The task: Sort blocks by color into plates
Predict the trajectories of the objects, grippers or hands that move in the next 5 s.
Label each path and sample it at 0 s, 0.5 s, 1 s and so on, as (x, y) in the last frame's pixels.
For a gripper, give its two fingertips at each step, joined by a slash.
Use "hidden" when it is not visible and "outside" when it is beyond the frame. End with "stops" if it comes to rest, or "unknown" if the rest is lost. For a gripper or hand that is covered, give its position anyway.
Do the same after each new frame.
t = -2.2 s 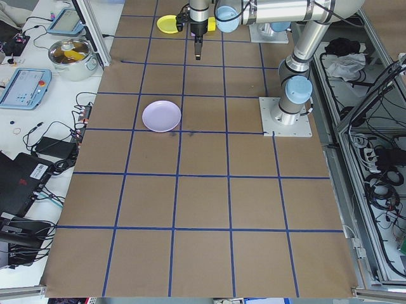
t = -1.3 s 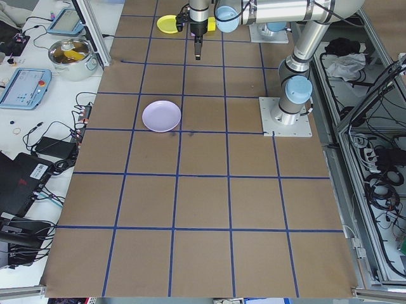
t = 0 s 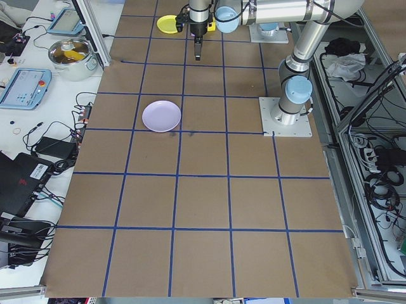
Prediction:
yellow block: (210, 24) (197, 18) (185, 11) (175, 15) (172, 21) stops
left gripper: (211, 27)/(210, 22) (198, 20)/(197, 15) (185, 12)/(185, 8) (175, 17)/(176, 13) outside outside outside outside outside (194, 27)/(195, 22) (196, 35)/(196, 30)

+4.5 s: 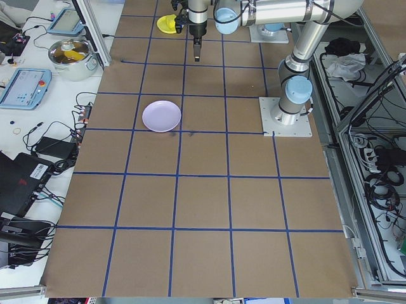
purple block: hidden hidden hidden (198, 49) (204, 65) (204, 69) stops
left gripper: (194, 27)/(195, 22) (196, 35)/(196, 29) (197, 43)/(197, 37) (199, 52)/(199, 46) (206, 67)/(205, 62) (204, 59)/(203, 54) (201, 49)/(201, 43) outside outside outside outside
right gripper: (197, 61)/(197, 56) (197, 62)/(197, 56) (197, 62)/(197, 56) (197, 62)/(197, 56) (197, 63)/(197, 57) (198, 62)/(198, 56) (198, 62)/(198, 56) (201, 61)/(201, 55) (204, 60)/(205, 55) (206, 67)/(207, 61) (206, 71)/(206, 65)

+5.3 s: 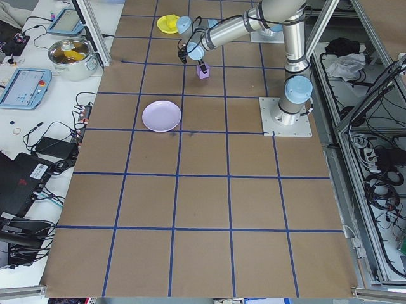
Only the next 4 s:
purple block: (203, 71) (200, 67) (188, 76) (174, 89) (160, 101) (159, 106) (159, 109) stops
right gripper: (206, 73)/(204, 68) (202, 69)/(201, 64) (190, 78)/(189, 73) (175, 91)/(175, 85) (160, 104)/(160, 97) (160, 105)/(158, 99) (162, 105)/(158, 99) (171, 79)/(169, 73) (180, 52)/(181, 46)

